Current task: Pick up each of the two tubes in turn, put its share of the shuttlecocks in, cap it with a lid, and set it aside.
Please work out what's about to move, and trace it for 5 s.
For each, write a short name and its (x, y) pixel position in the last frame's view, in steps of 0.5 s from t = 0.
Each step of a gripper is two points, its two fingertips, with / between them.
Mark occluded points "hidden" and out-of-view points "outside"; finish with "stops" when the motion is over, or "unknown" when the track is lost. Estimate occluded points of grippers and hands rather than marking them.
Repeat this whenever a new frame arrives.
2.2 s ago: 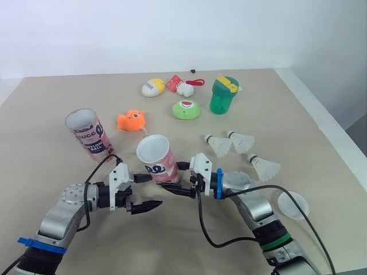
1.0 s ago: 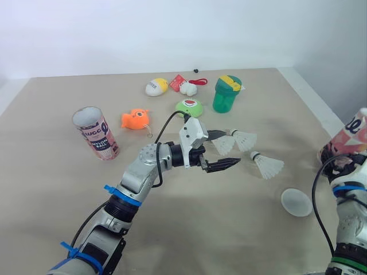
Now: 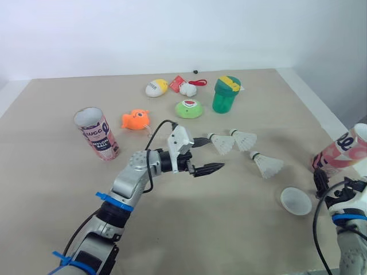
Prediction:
pink nylon ball shuttlecock tube: (97, 134) (96, 133) (99, 130) (98, 128) (99, 126) (100, 125) (101, 144) (105, 167) (111, 170) (115, 164) (120, 160)
white shuttlecock: (222, 144) (220, 142) (222, 142) (222, 142) (221, 141) (221, 141) (218, 140) (216, 139) (208, 133) (176, 133) (140, 153)
round white plastic lid: (296, 202) (294, 200) hidden (294, 201) (292, 198) stops
left gripper: (212, 140)/(225, 164) (142, 148)/(160, 162) (88, 153)/(113, 153) (94, 141)/(118, 140) (96, 135)/(121, 133) (98, 132)/(122, 130) (98, 149)/(113, 156) (100, 170)/(106, 188) (103, 175)/(109, 193) (106, 171)/(113, 189) (111, 167)/(118, 185)
right gripper: (346, 177)/(317, 168) (235, 135)/(215, 154) (184, 138)/(171, 164) (177, 138)/(165, 162) (178, 140)/(165, 163) (179, 139)/(166, 162) (203, 141)/(184, 157) (223, 142)/(203, 148) (209, 136)/(199, 137) (180, 137)/(174, 142) (166, 152)/(153, 164)

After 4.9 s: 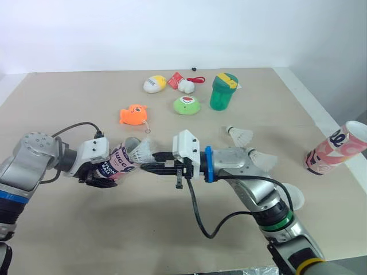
pink nylon ball shuttlecock tube: (119, 160) (123, 160) (126, 162) (125, 162) (125, 163) (125, 162) (127, 161) stops
white shuttlecock: (262, 160) (265, 162) (265, 162) (265, 162) (263, 161) (242, 147) (172, 149) (144, 151) hidden hidden hidden
white shuttlecock: (240, 136) (244, 137) (243, 137) (243, 137) (243, 137) (243, 137) hidden (244, 137) (244, 137) (243, 137) (217, 140)
left gripper: (110, 167)/(118, 185) (114, 167)/(122, 184) (116, 168)/(124, 185) (116, 168)/(124, 186) (116, 169)/(124, 187) (116, 169)/(124, 186) (117, 167)/(125, 185) stops
right gripper: (150, 155)/(140, 167) (231, 137)/(205, 154) (286, 159)/(252, 161) (264, 156)/(246, 157) (256, 157)/(249, 158) (243, 152)/(235, 152) (182, 153)/(174, 159) (163, 145)/(155, 159) (202, 134)/(190, 149) (227, 136)/(219, 141) (213, 137)/(207, 144)

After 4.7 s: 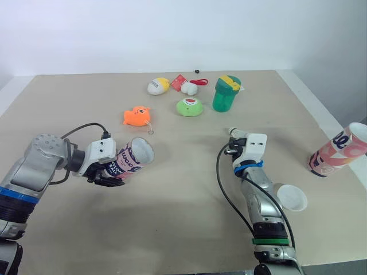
pink nylon ball shuttlecock tube: (127, 160) (127, 159) (128, 159) (128, 159) (130, 159) (143, 151) (172, 141) (187, 152) (186, 153) (188, 154) (191, 154)
white shuttlecock: (243, 137) (200, 142) (157, 147) (139, 150) hidden (150, 143) (174, 132) (188, 143) (187, 144) (189, 145) hidden
round white plastic lid: (292, 198) (292, 198) (292, 198) (293, 198) (294, 199) hidden (296, 200) (294, 197) (289, 194) (245, 166) (189, 133)
left gripper: (117, 166)/(125, 183) (118, 166)/(126, 183) (118, 165)/(127, 183) (119, 165)/(129, 183) (121, 164)/(130, 182) (138, 159)/(147, 176) (174, 149)/(183, 165) (187, 156)/(200, 169) (187, 157)/(200, 170) (188, 158)/(201, 171) (190, 159)/(204, 172)
right gripper: (237, 136)/(231, 138) (197, 138)/(192, 148) (157, 140)/(152, 157) (136, 140)/(134, 153) (133, 147)/(134, 151) (170, 137)/(169, 146) (239, 137)/(234, 158) (287, 170)/(278, 189) (291, 178)/(285, 190) (245, 151)/(243, 156) (186, 116)/(184, 121)

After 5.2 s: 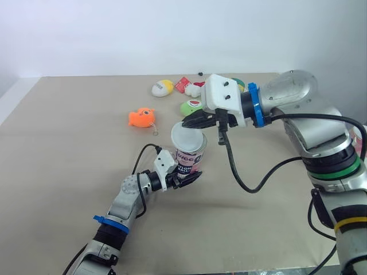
right gripper: (182, 120)/(181, 125) (188, 119)/(187, 124) (188, 122)/(188, 126) (188, 125)/(188, 129) (186, 124)/(186, 128) (182, 117)/(181, 121) (184, 120)/(183, 125) (186, 123)/(185, 128) (188, 126)/(188, 131) (184, 128)/(184, 132) (181, 129)/(180, 135)

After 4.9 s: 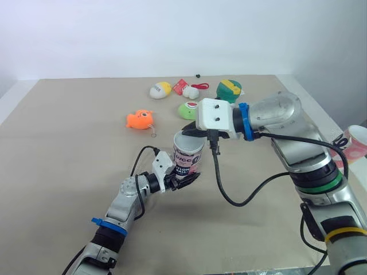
pink shuttlecock tube with white cap: (338, 152) (338, 153) (339, 154) (341, 155) (341, 155) (340, 156) (340, 157) (341, 158) (345, 156) (343, 153) (343, 153)
pink nylon ball shuttlecock tube: (188, 155) (187, 156) (188, 156) (189, 156) (191, 156) (190, 157) (189, 158) (187, 160) (182, 161) (173, 156) (205, 147)
round white plastic lid: (189, 142) (189, 143) (189, 143) (191, 142) (193, 142) (192, 143) (190, 145) (188, 146) (182, 146) (171, 140) (208, 131)
left gripper: (187, 160)/(201, 173) (186, 162)/(200, 174) (187, 162)/(201, 174) (188, 162)/(202, 174) (189, 162)/(203, 174) (189, 163)/(202, 175) (188, 164)/(202, 176) (187, 165)/(201, 179) (182, 168)/(194, 186) (164, 169)/(172, 191) (170, 160)/(179, 183)
right gripper: (182, 129)/(181, 133) (175, 130)/(175, 139) (174, 111)/(175, 143) (186, 125)/(187, 138) (192, 140)/(193, 144) (188, 142)/(190, 146) (182, 145)/(184, 149) (183, 144)/(184, 153) (201, 137)/(199, 161) (187, 157)/(177, 178) (212, 156)/(199, 171)

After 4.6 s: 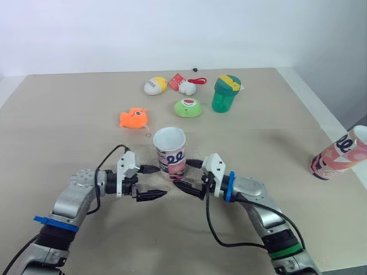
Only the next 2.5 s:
pink nylon ball shuttlecock tube: (171, 155) (213, 145) (256, 136) (291, 129) (292, 130) (287, 131)
round white plastic lid: (169, 139) (218, 129) (267, 119) (307, 111) (308, 112) (303, 113)
left gripper: (161, 169)/(167, 192) (173, 158)/(182, 181) (185, 146)/(196, 170) (195, 138)/(208, 162) (191, 140)/(204, 163) (150, 152)/(166, 167)
right gripper: (185, 162)/(173, 182) (218, 155)/(205, 169) (252, 148)/(238, 156) (280, 144)/(265, 146) (285, 151)/(265, 150) (234, 152)/(213, 161)

